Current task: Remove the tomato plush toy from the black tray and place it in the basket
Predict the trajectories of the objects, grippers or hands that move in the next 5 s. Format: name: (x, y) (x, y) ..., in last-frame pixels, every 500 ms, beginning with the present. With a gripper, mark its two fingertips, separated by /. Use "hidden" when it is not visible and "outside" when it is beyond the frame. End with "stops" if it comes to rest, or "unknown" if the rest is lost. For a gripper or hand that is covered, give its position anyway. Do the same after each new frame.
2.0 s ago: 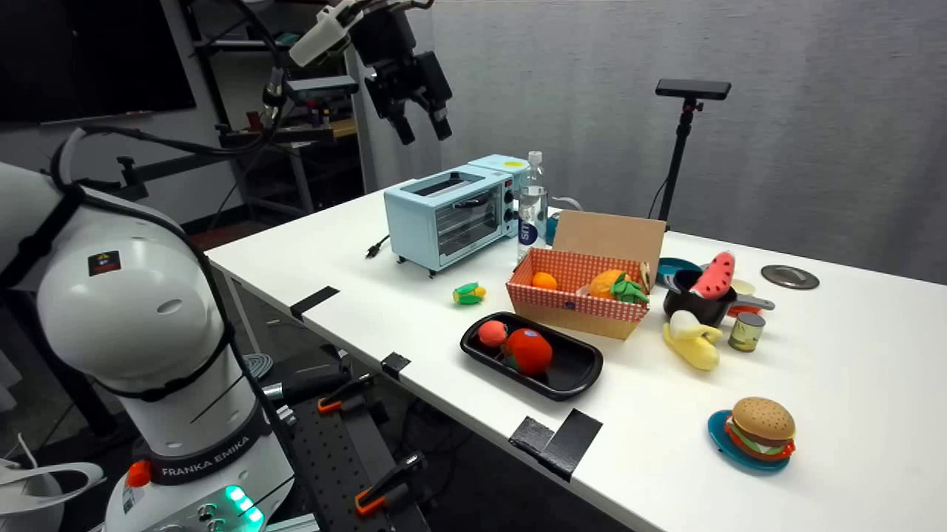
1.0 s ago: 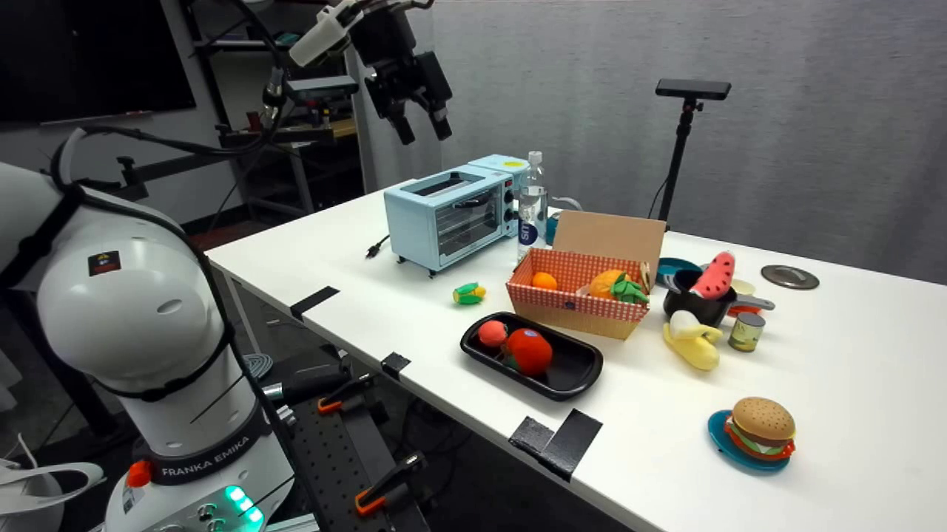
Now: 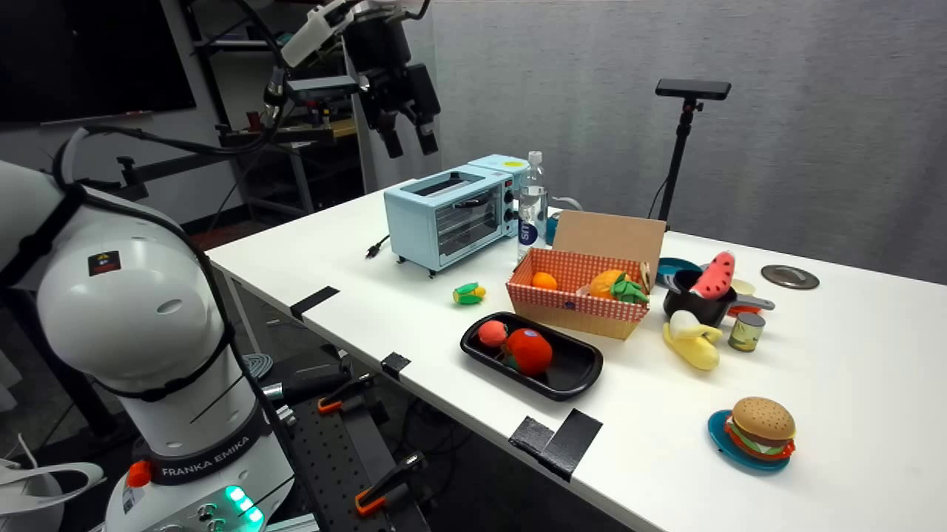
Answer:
gripper: (429, 154)/(398, 157) (403, 158)/(375, 162) (381, 153)/(355, 158) (364, 147)/(342, 153) (366, 150)/(343, 155) (373, 149)/(349, 158) (380, 146)/(355, 159) (456, 228)/(423, 232) (491, 282)/(455, 281) (489, 317)/(452, 311) (485, 352)/(449, 342)

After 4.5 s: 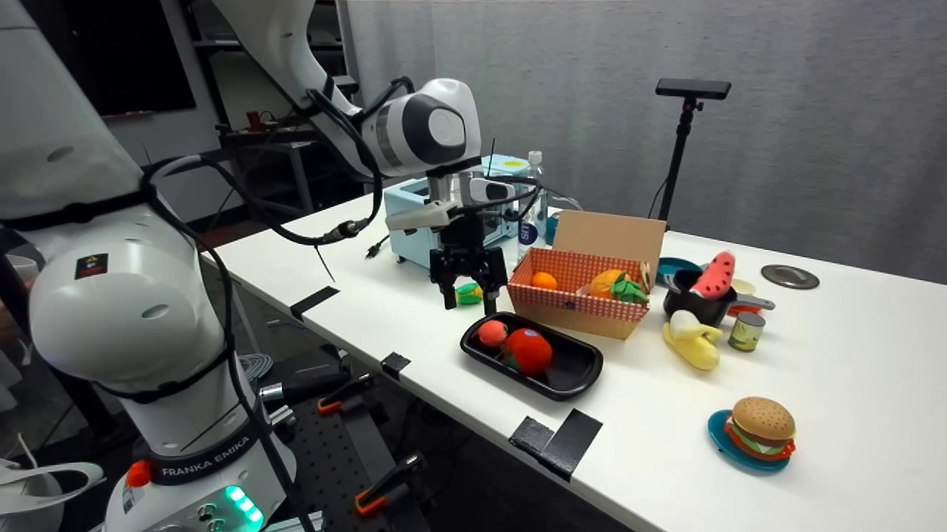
red tomato plush toy: (527, 352) (527, 352) (527, 352) (527, 352) (527, 352) (527, 352) (534, 345) (553, 313) (564, 281) (572, 256) (560, 242)
red checkered cardboard basket: (586, 281) (586, 281) (586, 281) (586, 281) (586, 281) (586, 281) (586, 281) (588, 279) (591, 270) (595, 259) (587, 267)
pineapple plush toy: (616, 288) (616, 288) (616, 288) (616, 288) (616, 288) (616, 288) (616, 288) (619, 286) (626, 276) (634, 261) (622, 271)
gripper: (490, 314)/(453, 308) (484, 350)/(448, 341) (492, 352)/(456, 342) (518, 354)/(479, 349) (536, 373)/(496, 367) (531, 383)/(510, 380) (531, 377)/(530, 377) (560, 340)/(560, 340) (571, 310)/(571, 310) (578, 283)/(578, 283) (570, 274)/(570, 274)

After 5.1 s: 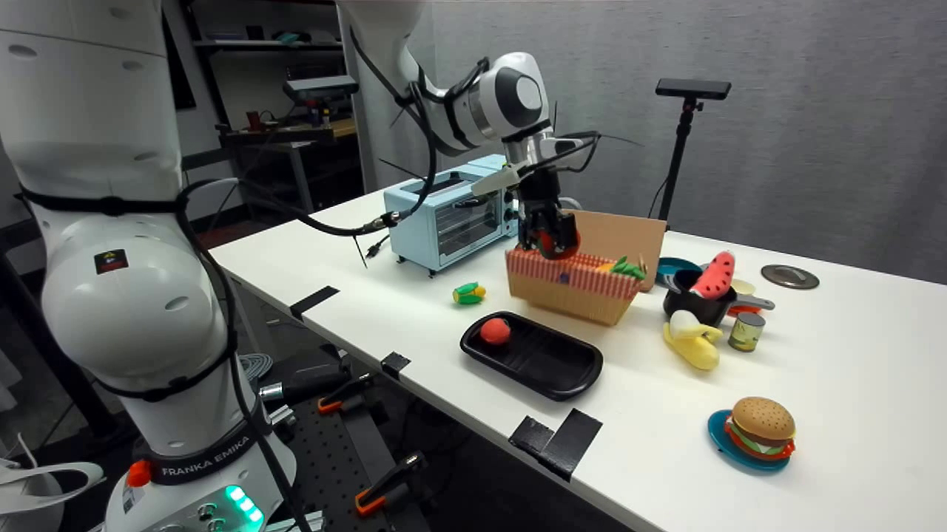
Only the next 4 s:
red tomato plush toy: (555, 239) (539, 230) (541, 262) (543, 270) (544, 274) (545, 275) (547, 275) stops
pineapple plush toy: (617, 275) (604, 293) stops
gripper: (555, 268)/(555, 268) (530, 229)/(530, 229) (541, 284)/(541, 284) (549, 305)/(537, 303) (550, 304)/(538, 302) (554, 303)/(533, 300) (562, 299)/(528, 294) (562, 283)/(528, 278) (561, 277)/(527, 272)

